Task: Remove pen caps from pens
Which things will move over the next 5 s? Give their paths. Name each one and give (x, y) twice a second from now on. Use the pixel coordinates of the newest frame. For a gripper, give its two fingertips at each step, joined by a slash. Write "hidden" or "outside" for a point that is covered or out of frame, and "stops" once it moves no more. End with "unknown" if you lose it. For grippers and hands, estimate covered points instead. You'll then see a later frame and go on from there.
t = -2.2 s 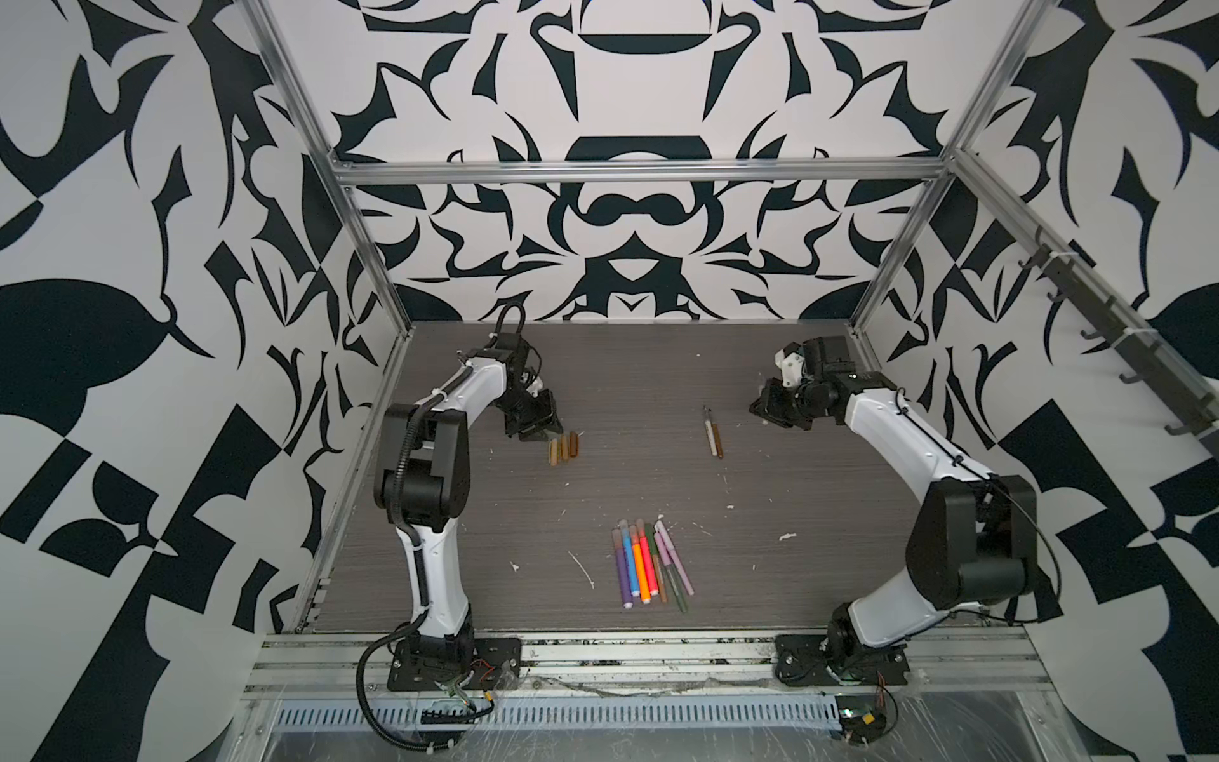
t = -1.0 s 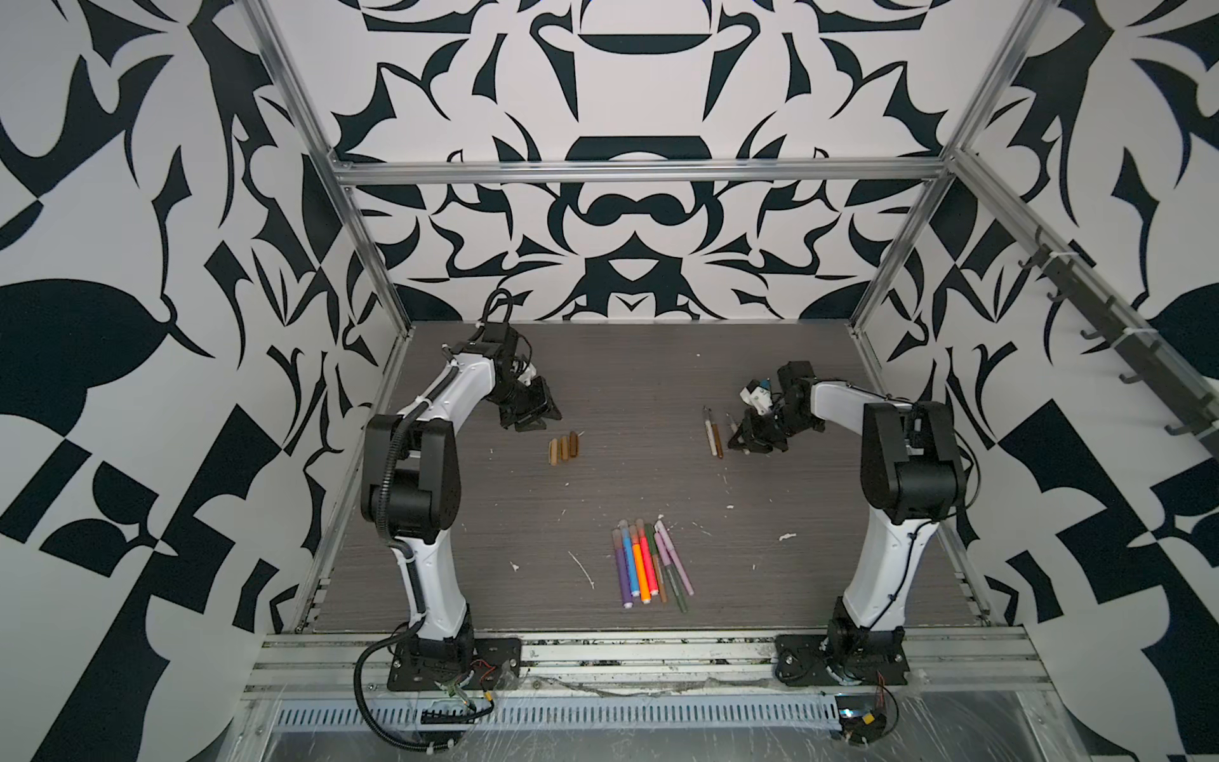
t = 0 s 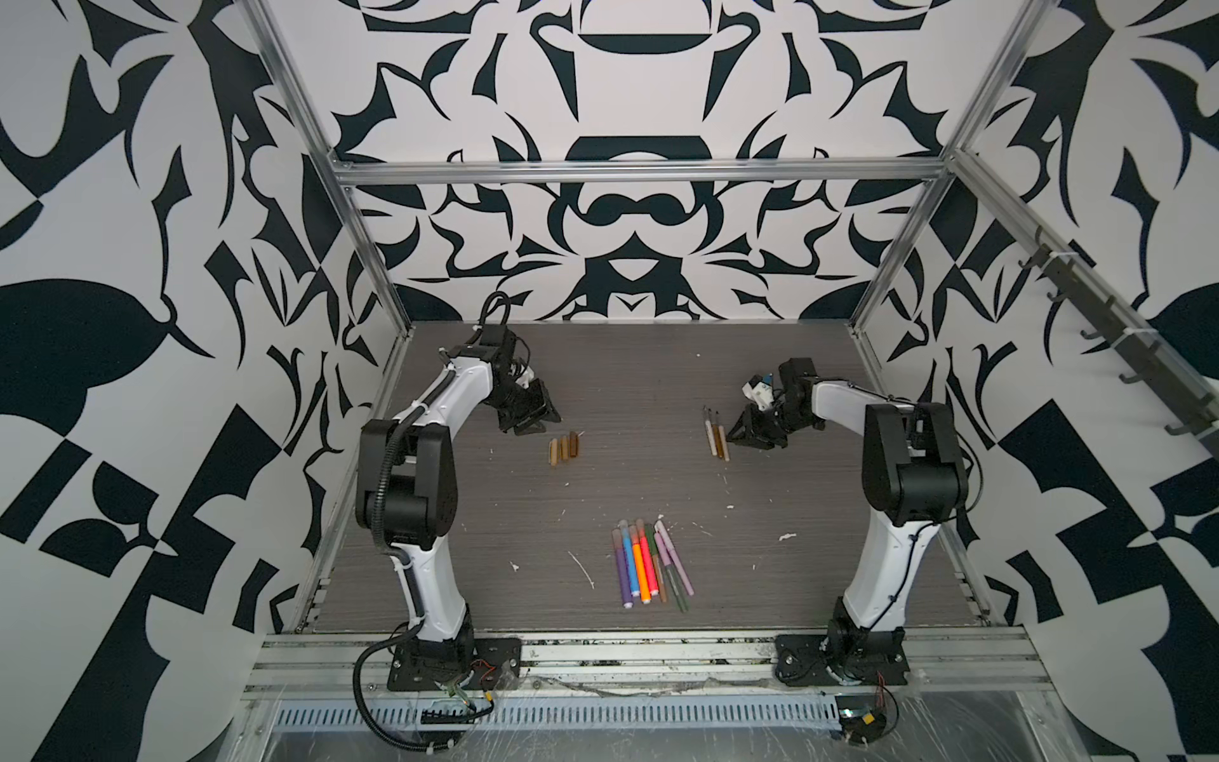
light pink pen: (676, 560) (676, 560) (676, 560) (676, 560) (674, 544) (668, 509) (663, 474) (668, 472) (661, 469) stops
light pink pen cap: (663, 533) (663, 533) (663, 533) (663, 533) (661, 518) (658, 486) (655, 453) (661, 450) (653, 446) (656, 439) (645, 407)
left gripper: (547, 429)/(562, 421) (552, 410)/(566, 400) (554, 417)/(568, 406) (556, 417)/(569, 406) (571, 423)/(585, 411) (603, 434)/(617, 422) (634, 446)/(649, 432) (655, 448)/(667, 436) (649, 444)/(661, 434) (651, 438)/(662, 429) (639, 405)/(651, 397)
right gripper: (733, 446)/(728, 436) (712, 455)/(705, 446) (695, 570)/(686, 558) (694, 586)/(682, 576) (689, 575)/(678, 567) (682, 542)/(673, 533) (676, 509)/(668, 499) (676, 497)/(668, 490) (667, 493)/(659, 486) (665, 488)/(656, 480) (658, 489)/(648, 480)

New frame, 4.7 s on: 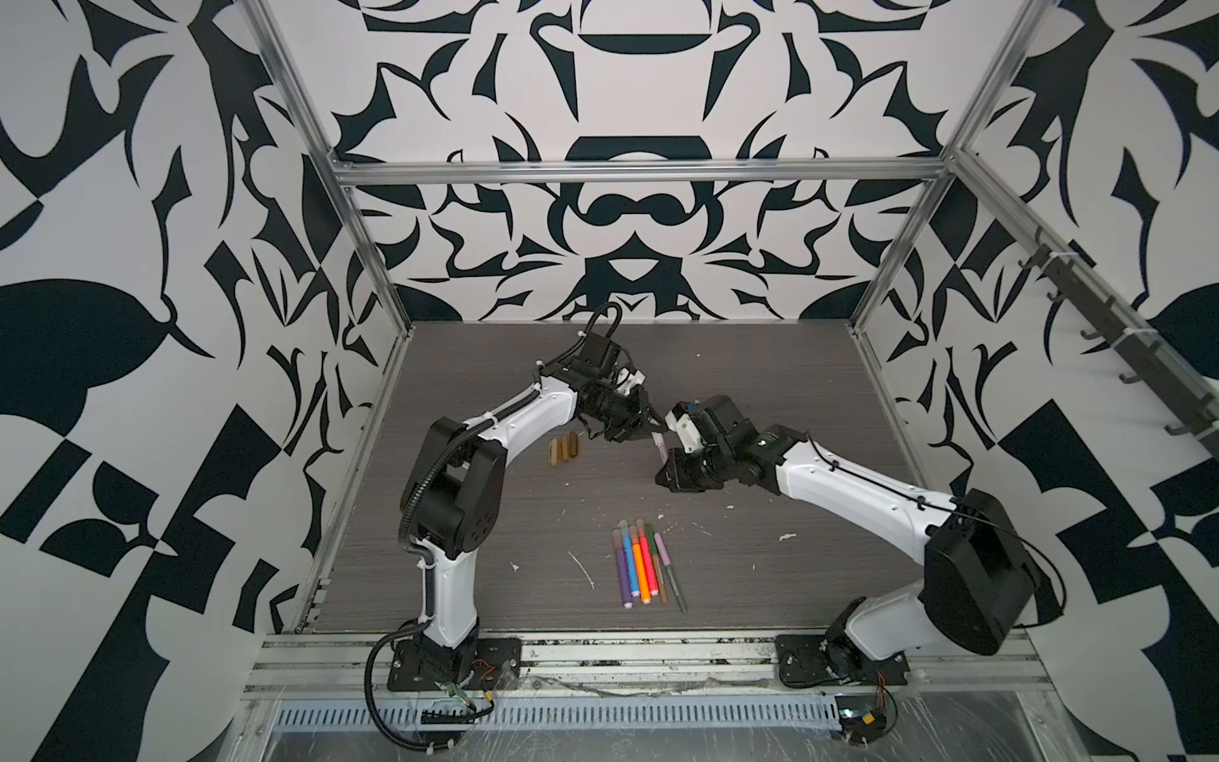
light pink pen: (665, 459) (653, 463) (661, 475) (688, 460) (713, 457) (729, 461) (730, 459) (733, 459) stops
light pink pen cap: (657, 436) (636, 387) (556, 368) (539, 437) (534, 444) (532, 446) (534, 445) (531, 437) (536, 444) (544, 450) (547, 451)
left gripper: (651, 436)/(663, 427) (630, 385)/(644, 377) (550, 368)/(563, 359) (533, 436)/(545, 428) (528, 444)/(542, 437) (527, 444)/(539, 439) (529, 443)/(541, 438) (526, 435)/(539, 432) (530, 442)/(544, 439) (538, 448)/(551, 444) (540, 445)/(554, 440)
right gripper: (665, 486)/(655, 478) (653, 491)/(644, 482) (664, 507)/(654, 498) (687, 490)/(677, 480) (711, 486)/(702, 476) (728, 489)/(718, 479) (730, 485)/(721, 476) (733, 484)/(724, 474) stops

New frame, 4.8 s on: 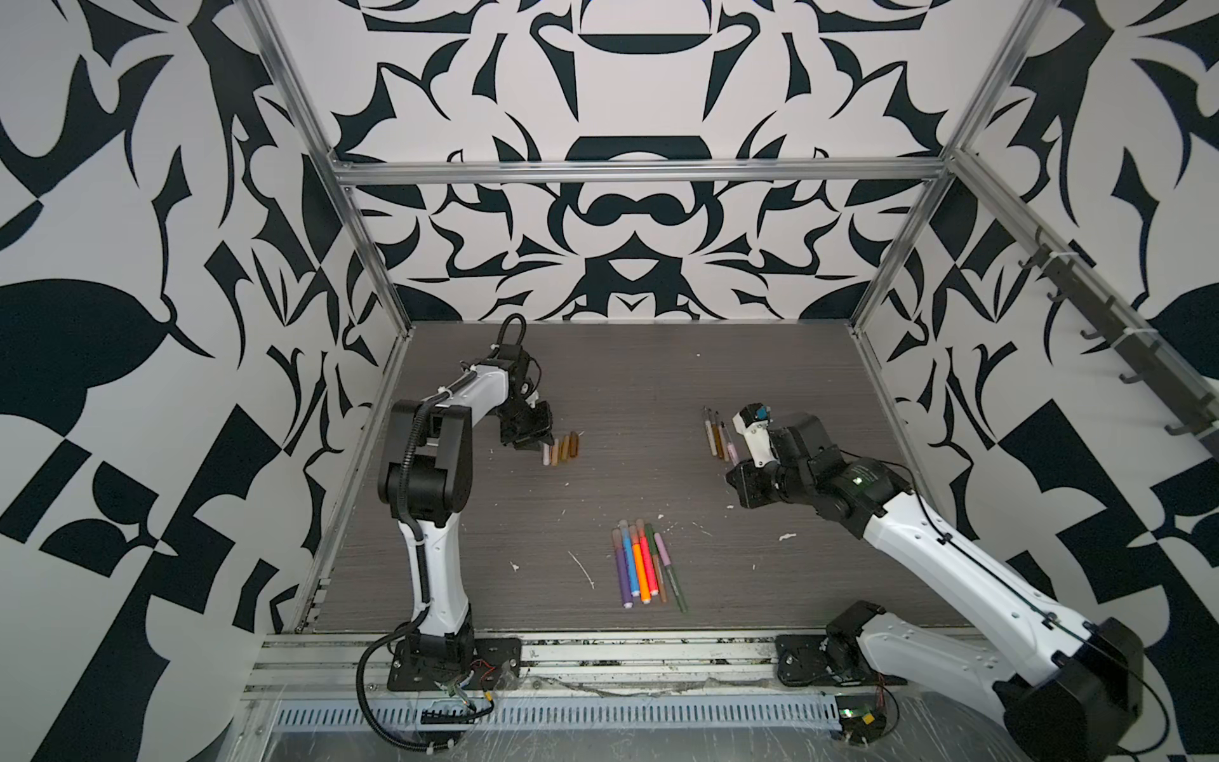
light pink pen: (735, 461) (743, 440) (745, 418) (743, 426) (740, 435) (731, 440) stops
left gripper: (539, 448)/(552, 444) (542, 441)/(557, 434) (544, 396)/(556, 387) (543, 406)/(556, 396) (541, 411)/(555, 402) (536, 413)/(549, 404) (535, 417)/(549, 407) (537, 425)/(551, 415) (541, 438)/(554, 427) (549, 448)/(564, 436) (543, 448)/(558, 436)
right gripper: (735, 486)/(726, 476) (743, 468)/(734, 459) (743, 442)/(737, 434) (740, 444)/(734, 438) (737, 452)/(732, 447) (734, 453)/(728, 446) (740, 453)/(734, 444) (729, 514)/(719, 504) (705, 615)/(693, 604) (686, 612)/(674, 604) (689, 610)/(680, 604)

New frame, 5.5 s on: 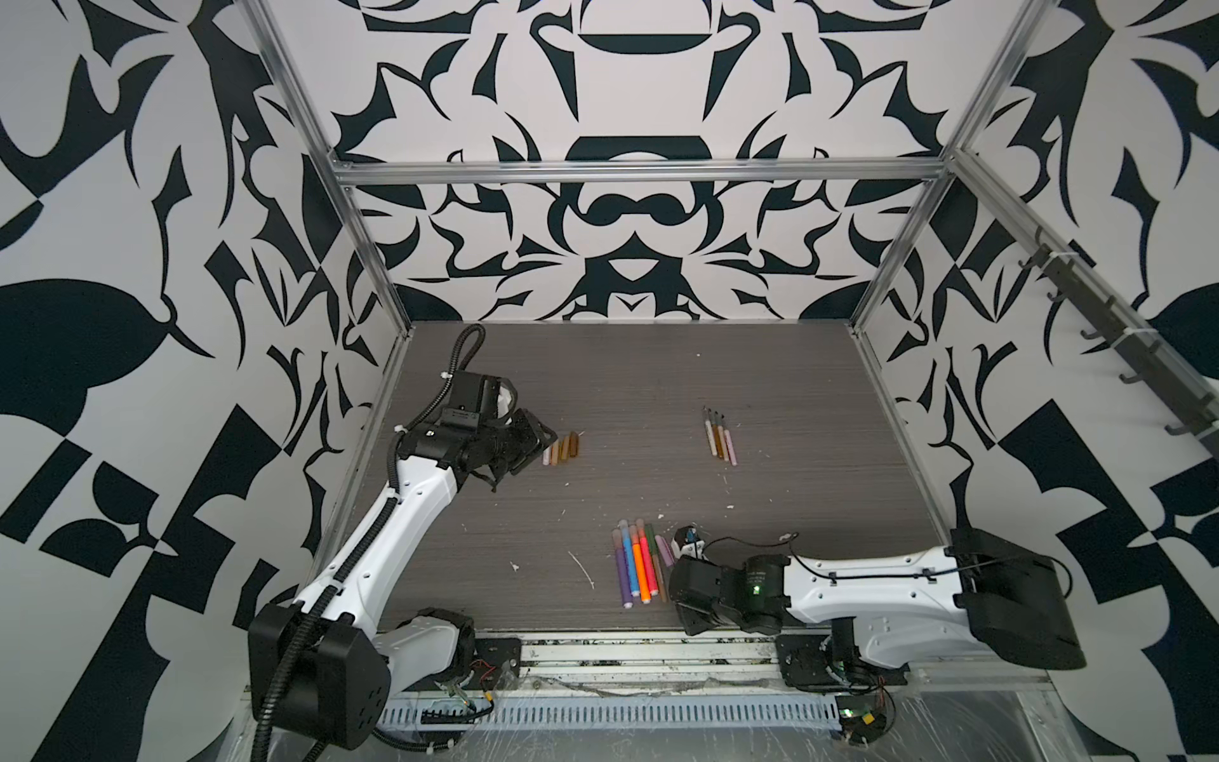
green pen: (672, 577) (693, 554) (679, 529) (666, 504) (661, 491) (664, 488) (667, 485) (667, 487) (664, 505) (679, 521) (686, 524)
pink pen cap: (663, 551) (684, 526) (669, 500) (654, 474) (651, 461) (655, 459) (658, 457) (655, 442) (618, 390) (561, 411) (521, 447)
left gripper: (543, 448)/(558, 436) (558, 451)/(571, 440) (595, 456)/(610, 444) (631, 460)/(648, 448) (646, 459)/(659, 450) (649, 458)/(662, 450) (652, 457)/(665, 449) (649, 442)/(662, 434) (611, 390)/(624, 381) (555, 409)/(567, 402) (515, 443)/(528, 441)
right gripper: (682, 604)/(672, 598) (701, 581)/(691, 575) (688, 554)/(678, 548) (675, 527)/(665, 520) (670, 514)/(661, 507) (670, 509)/(661, 501) (671, 504)/(661, 496) (671, 507)/(662, 498) (670, 528)/(661, 520) (687, 544)/(678, 536) (694, 547)/(684, 539)

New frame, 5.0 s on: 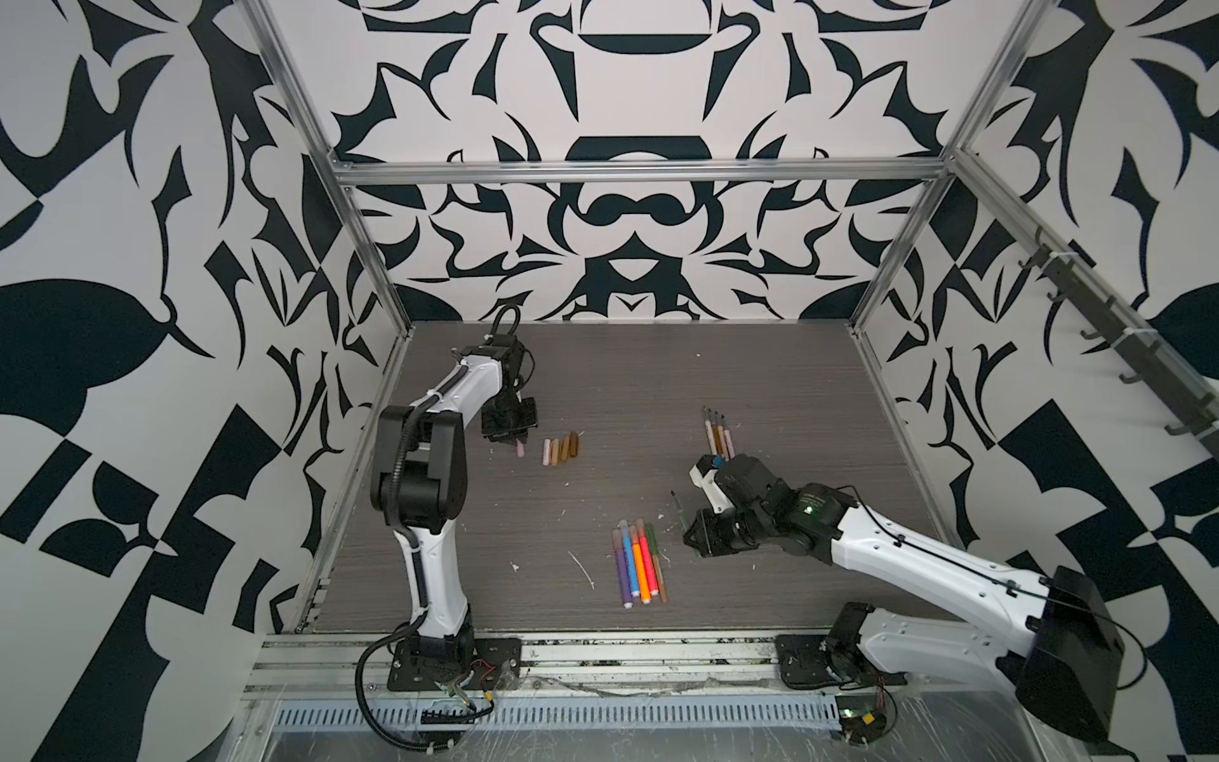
green pen: (686, 524) (690, 528) (692, 526) (704, 500) (735, 433) (742, 430) (739, 438) stops
left gripper: (514, 442)/(528, 440) (523, 449)/(535, 446) (528, 447)/(543, 441) (531, 442)/(547, 435) (540, 429)/(556, 420) (539, 423)/(553, 414) (539, 425)/(552, 415) stops
right gripper: (693, 547)/(684, 539) (698, 551)/(688, 543) (700, 549)/(690, 541) (710, 521)/(701, 514) (735, 449)/(730, 443) (742, 449)/(737, 443) (741, 455)/(735, 449) (719, 489)/(711, 481) (696, 525)/(686, 515) (677, 556)/(666, 546) (670, 580)/(658, 571)

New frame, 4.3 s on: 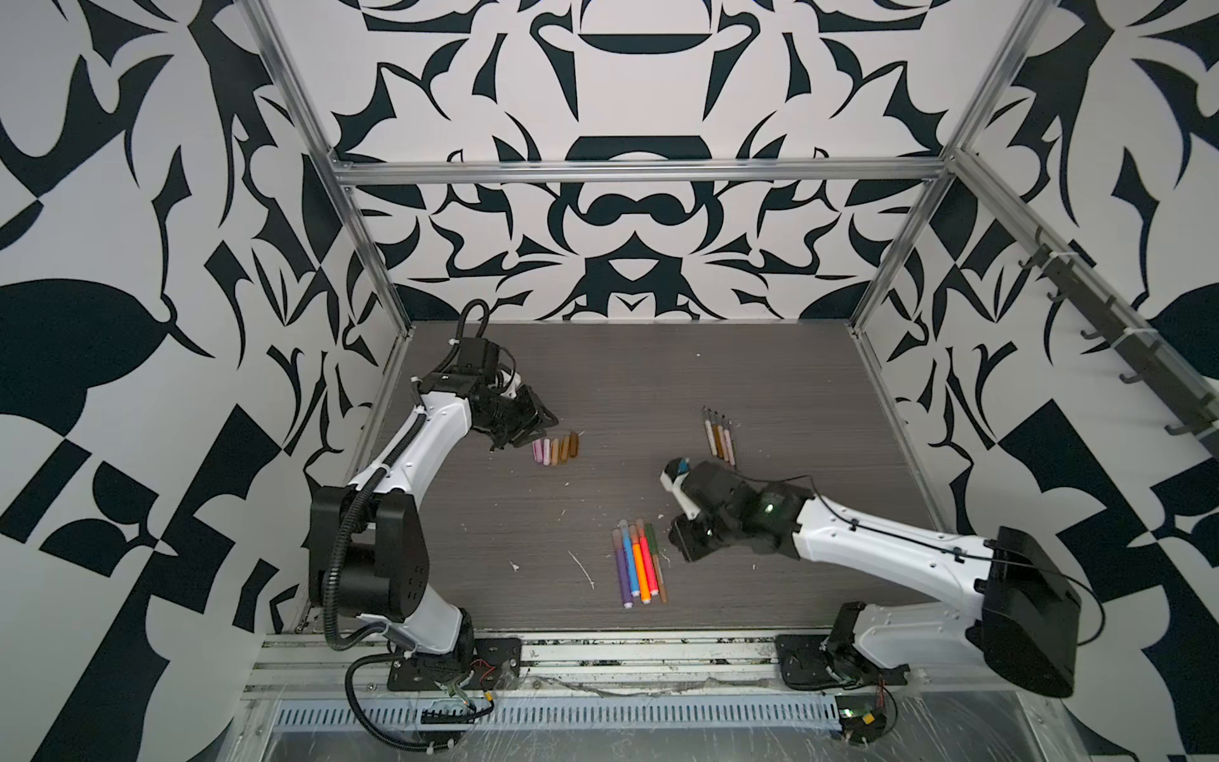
brown pen with green cap: (657, 562) (657, 562) (657, 562) (658, 562) (658, 562) (659, 562) (676, 549) (709, 501) (683, 493) (669, 486) (665, 481)
left gripper: (545, 432)/(558, 421) (546, 432)/(559, 420) (546, 431)/(560, 419) (547, 431)/(561, 419) (547, 431)/(561, 419) (547, 431)/(562, 419) (554, 429)/(568, 417) (600, 444)/(613, 432) (637, 457)/(651, 445) (653, 464)/(668, 452) (655, 464)/(669, 455)
right gripper: (680, 549)/(668, 537) (672, 572)/(661, 562) (664, 595)/(653, 587) (664, 599)/(653, 592) (665, 598)/(655, 591) (667, 596)/(657, 591) (684, 583)/(674, 577) (718, 533)/(709, 528) (694, 527)/(684, 518) (680, 520)/(670, 511) (675, 514)/(665, 505)

